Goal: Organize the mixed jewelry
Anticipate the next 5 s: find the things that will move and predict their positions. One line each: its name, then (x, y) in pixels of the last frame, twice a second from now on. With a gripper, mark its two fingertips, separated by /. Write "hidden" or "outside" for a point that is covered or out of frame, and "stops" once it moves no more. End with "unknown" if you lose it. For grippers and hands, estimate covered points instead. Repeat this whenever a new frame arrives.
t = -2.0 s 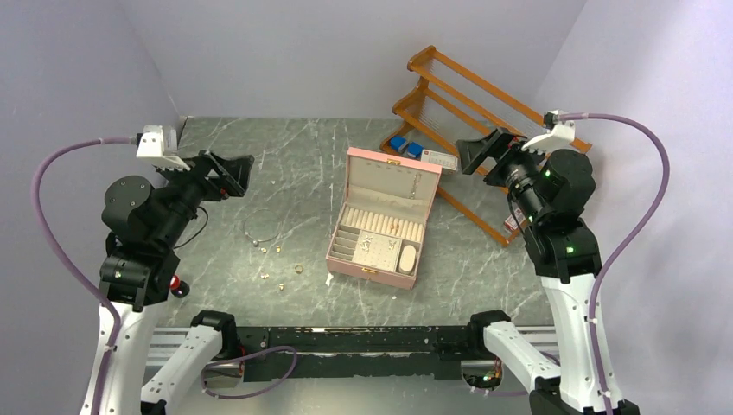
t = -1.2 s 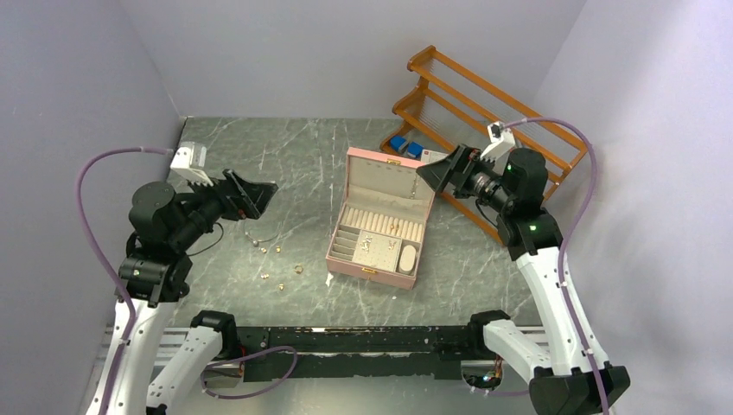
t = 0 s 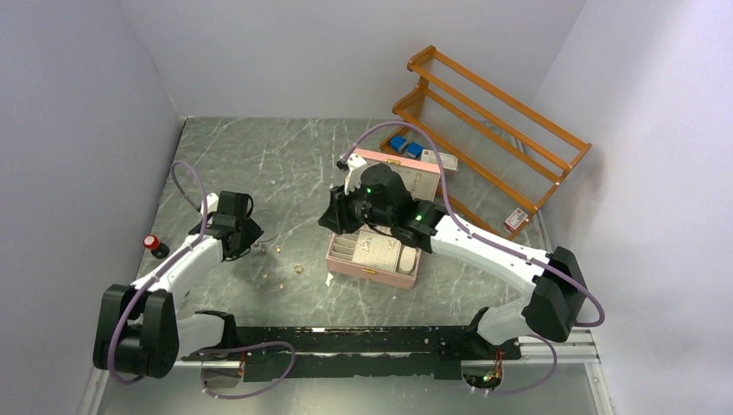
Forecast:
silver necklace: (260, 233) (260, 233) (260, 233) (262, 232) (263, 224) (268, 198) (284, 195) (294, 193) (301, 193) (321, 179) (343, 189)
robot's left gripper: (241, 247)/(255, 234) (248, 241)/(255, 235) (248, 243)/(253, 240) (251, 246)/(256, 242) (254, 236)/(258, 233) (260, 216)/(263, 213) (280, 215)/(282, 213) (285, 214)/(287, 211) (284, 215)/(290, 209) (282, 200)/(298, 192) (301, 199)/(311, 195)
robot's right gripper: (319, 222)/(325, 218) (315, 226)/(318, 224) (316, 225)/(319, 223) (317, 224)/(320, 223) (318, 222)/(321, 221) (306, 222)/(320, 217) (298, 207)/(316, 205) (304, 204)/(311, 204) (307, 194)/(307, 194) (328, 187)/(328, 187) (352, 200)/(352, 200)

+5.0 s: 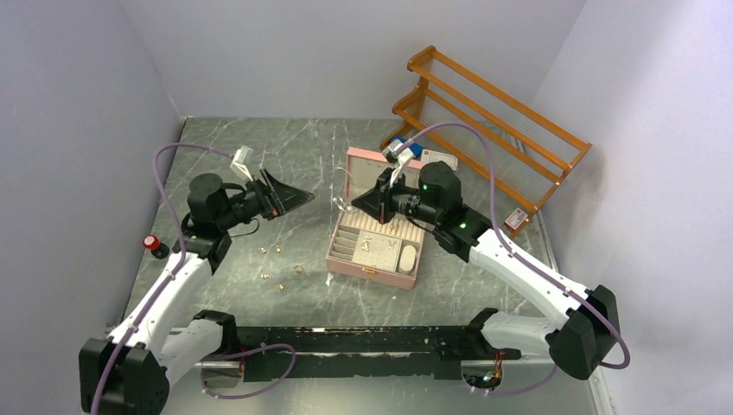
silver necklace: (345, 190) (369, 186) (372, 185) (374, 185) (374, 183) (376, 181) (375, 183) (376, 180) (375, 180) stops
robot's left gripper: (303, 200)/(313, 196) (328, 208)/(339, 204) stops
robot's right gripper: (353, 201)/(353, 201) (370, 190)/(370, 190) (375, 188)/(375, 188) (385, 184)/(385, 184) (389, 184)/(389, 184) (387, 179)/(388, 179) (389, 178)/(391, 178) (392, 176)/(395, 176) (393, 177)/(399, 178) (391, 177)/(399, 177) (387, 191)/(395, 191)

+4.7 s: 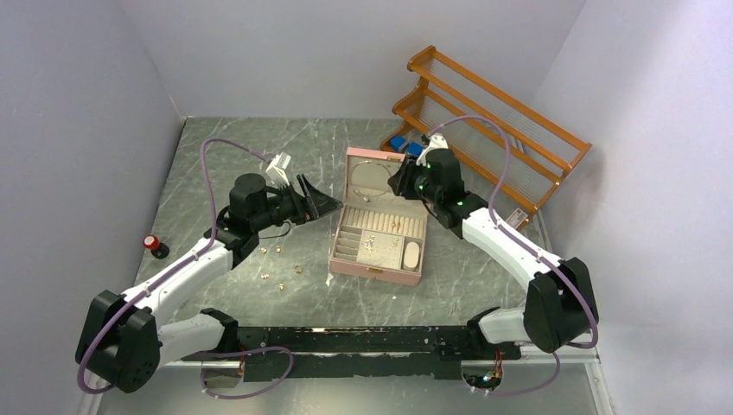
robot's left gripper: (329, 208)/(342, 204) (328, 207)/(342, 204) (328, 209)/(343, 206) (328, 209)/(343, 207) (328, 209)/(343, 207) (327, 210)/(343, 207) (325, 209)/(343, 206) (337, 206)/(358, 205) (349, 203)/(368, 197) (360, 201)/(373, 195) (363, 200)/(376, 195)
robot's right gripper: (390, 180)/(399, 181) (387, 189)/(395, 190) (388, 184)/(391, 184) (392, 183)/(392, 183) (393, 180)/(393, 180) (391, 182)/(392, 183) (389, 184)/(401, 187) (401, 197)/(408, 207) (399, 194)/(403, 206) stops

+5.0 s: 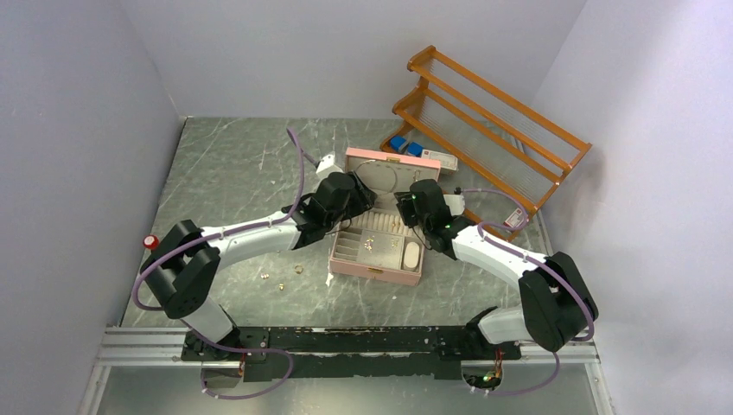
robot's left gripper: (363, 200)/(376, 194) (361, 199)/(375, 195) (362, 199)/(375, 194) (365, 197)/(377, 193) (368, 198)/(376, 195) (369, 198)/(377, 195) (371, 195)/(379, 193) (375, 190)/(382, 189) (372, 195)/(384, 193) (364, 189)/(381, 185) (359, 190)/(375, 186)

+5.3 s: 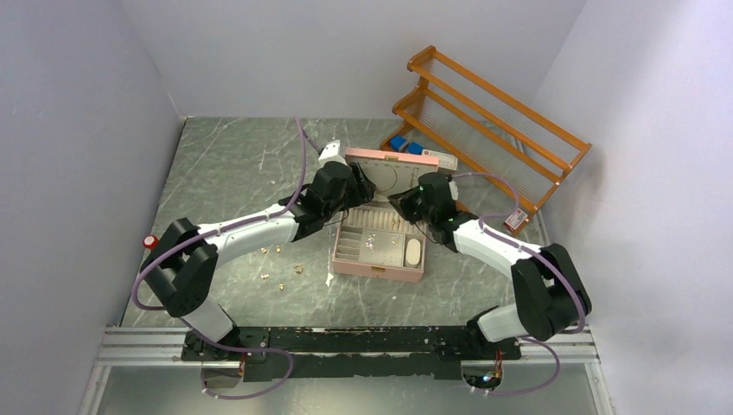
robot's left gripper: (359, 189)/(375, 186) (359, 188)/(375, 185) (351, 178)/(368, 173) (353, 172)/(364, 169) (355, 176)/(363, 174) (353, 178)/(364, 174) (335, 190)/(359, 186) (328, 221)/(352, 218) (337, 225)/(352, 223) (322, 224)/(346, 219) (273, 218)/(298, 205)
robot's right gripper: (390, 197)/(391, 199) (391, 187)/(395, 194) (393, 180)/(398, 186) (392, 179)/(395, 183) (392, 179)/(394, 183) (393, 177)/(397, 182) (411, 190)/(426, 200) (422, 222)/(431, 226) (421, 226)/(423, 227) (419, 215)/(431, 220) (363, 211)/(375, 209)

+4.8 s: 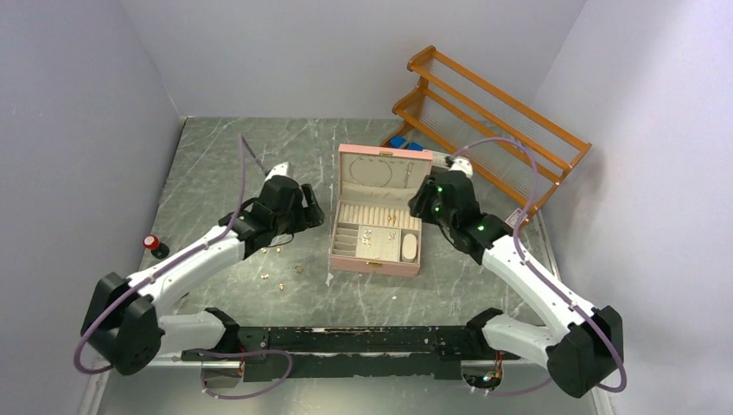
robot's left gripper: (298, 221)/(323, 214) (238, 209)/(259, 190) (210, 212)/(230, 189) stops
robot's right gripper: (410, 202)/(422, 205) (310, 237)/(317, 234) (289, 267)/(293, 264) (291, 277)/(296, 272) (290, 275)/(295, 269) (296, 263)/(306, 258) (296, 261)/(305, 257) (298, 265)/(307, 260) (303, 270)/(311, 264) (295, 272)/(300, 267) (295, 277)/(301, 272)

